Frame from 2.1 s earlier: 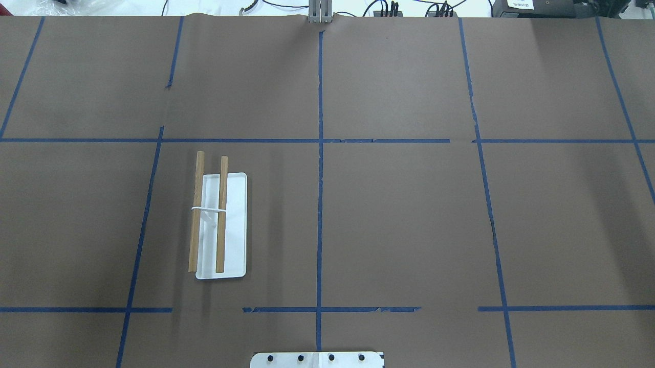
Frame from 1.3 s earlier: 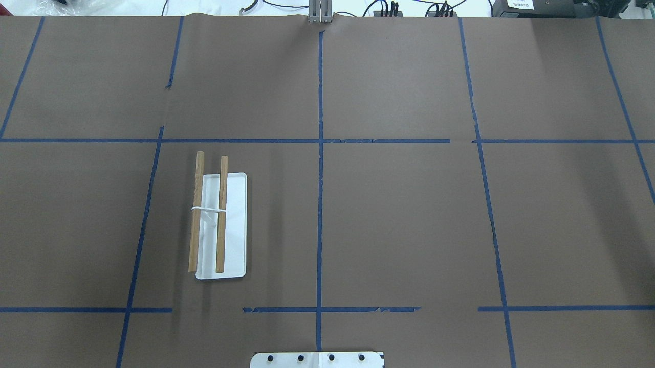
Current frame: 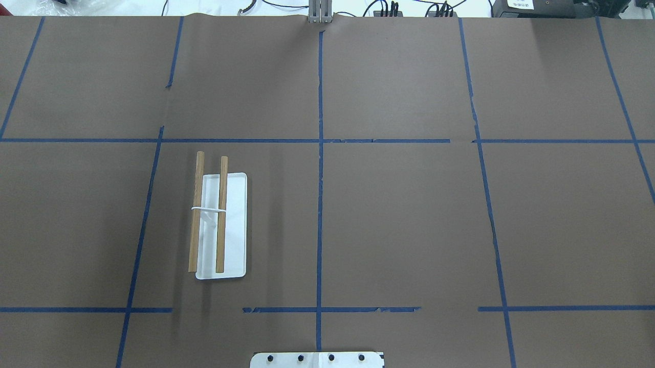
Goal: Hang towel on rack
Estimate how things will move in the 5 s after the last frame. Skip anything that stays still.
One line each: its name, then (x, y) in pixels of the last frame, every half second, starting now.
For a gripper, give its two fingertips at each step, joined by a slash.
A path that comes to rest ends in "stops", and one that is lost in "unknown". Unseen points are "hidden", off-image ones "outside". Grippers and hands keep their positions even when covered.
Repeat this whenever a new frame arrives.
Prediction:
purple towel: hidden hidden hidden hidden hidden hidden hidden hidden hidden (637, 135) (598, 129)
robot's left gripper: outside outside outside outside outside outside outside outside outside outside (9, 26)/(48, 41)
robot's right gripper: outside outside outside outside outside outside outside outside outside outside (627, 109)/(628, 108)

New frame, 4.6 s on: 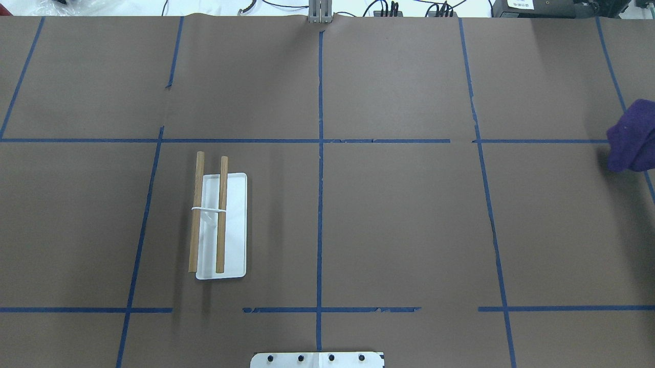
purple towel: (637, 135) (583, 127) (505, 121) (398, 138) (349, 151) (337, 156) (330, 160) (325, 163) (303, 170) (268, 173) (233, 175)
robot's left gripper: outside (48, 30)/(89, 39) (197, 85)/(234, 70) (273, 109)/(298, 91) (296, 122)/(319, 100) (308, 144)/(332, 122) (319, 144)/(327, 137) (321, 141)/(321, 141) (300, 147)/(300, 147) (238, 161)/(238, 161) (182, 166)/(183, 166)
robot's right gripper: outside (602, 105)/(603, 104) (511, 102)/(513, 101) (409, 124)/(410, 123) (360, 146)/(361, 145) (350, 148)/(351, 147) (349, 148)/(351, 147) (347, 156)/(350, 153) (355, 178)/(386, 160) (429, 148)/(467, 128) (523, 134)/(556, 105)

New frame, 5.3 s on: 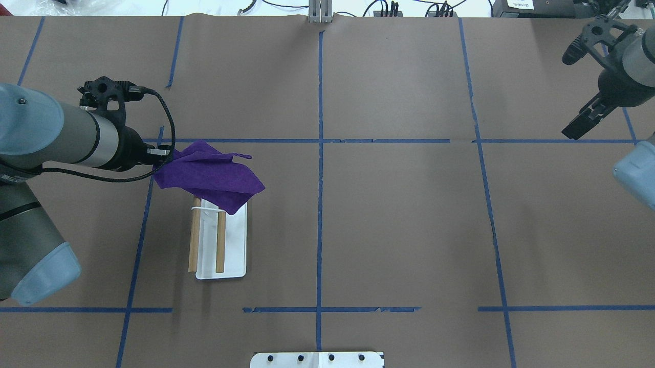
robot's left gripper: (165, 161)/(166, 161) (160, 160)/(161, 160) (141, 152)/(168, 155) (61, 114)/(102, 130) outside outside outside outside outside outside outside
robot's right gripper: (567, 133)/(598, 102) (576, 132)/(607, 101) (612, 134)/(648, 106) outside outside outside outside stops

